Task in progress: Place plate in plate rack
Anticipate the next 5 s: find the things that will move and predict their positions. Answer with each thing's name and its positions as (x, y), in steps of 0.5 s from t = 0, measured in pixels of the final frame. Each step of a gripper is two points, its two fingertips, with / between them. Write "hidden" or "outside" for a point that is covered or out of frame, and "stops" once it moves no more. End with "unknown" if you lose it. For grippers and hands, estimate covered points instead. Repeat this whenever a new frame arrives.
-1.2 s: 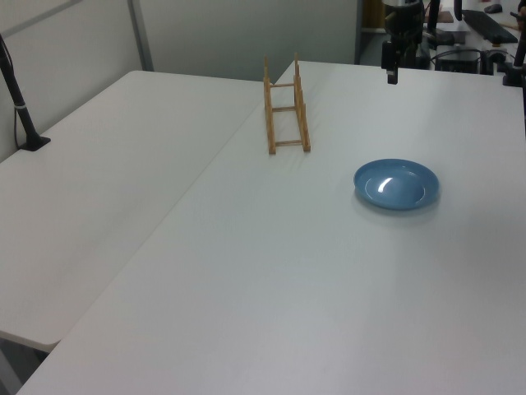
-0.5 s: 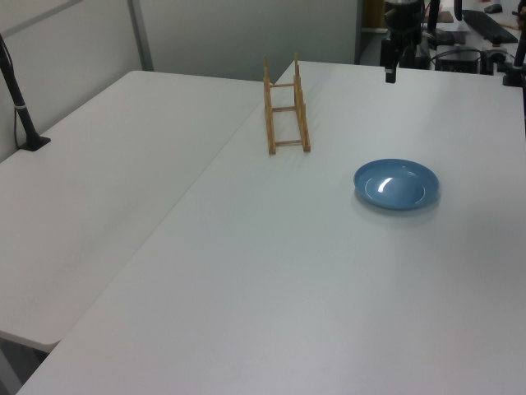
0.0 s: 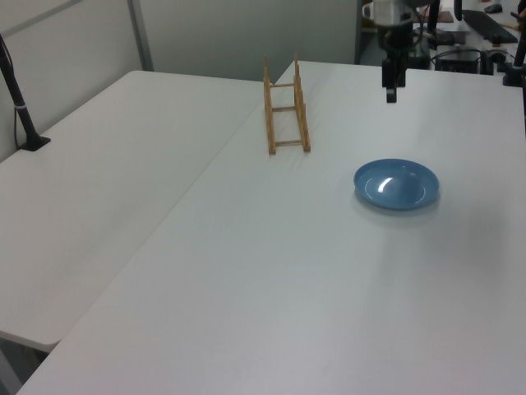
blue plate: (396, 184) (396, 184) (396, 184) (396, 184) (393, 185) (376, 177) (337, 132) (304, 81) (295, 79) (293, 90) (291, 102)
gripper: (401, 87)/(392, 101) (396, 118)/(393, 129) (385, 139)/(382, 151) (384, 154)/(383, 164) (385, 167)/(386, 172) (379, 161)/(379, 163) (343, 102)/(343, 104) (319, 48)/(318, 50) (314, 47)/(313, 49) (311, 62)/(310, 64) (307, 70)/(306, 72)

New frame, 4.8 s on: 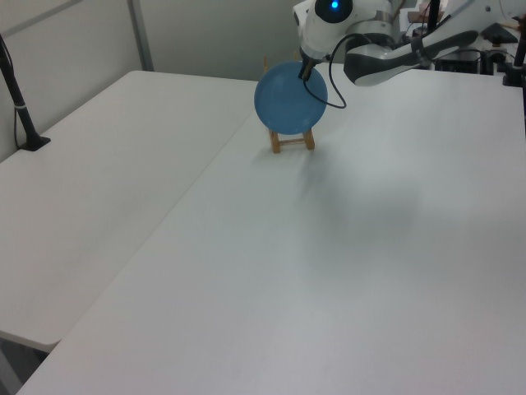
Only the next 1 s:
blue plate: (291, 98) (290, 109) (291, 109)
gripper: (308, 67)/(307, 69) (308, 74)/(305, 82) (311, 58)/(299, 85)

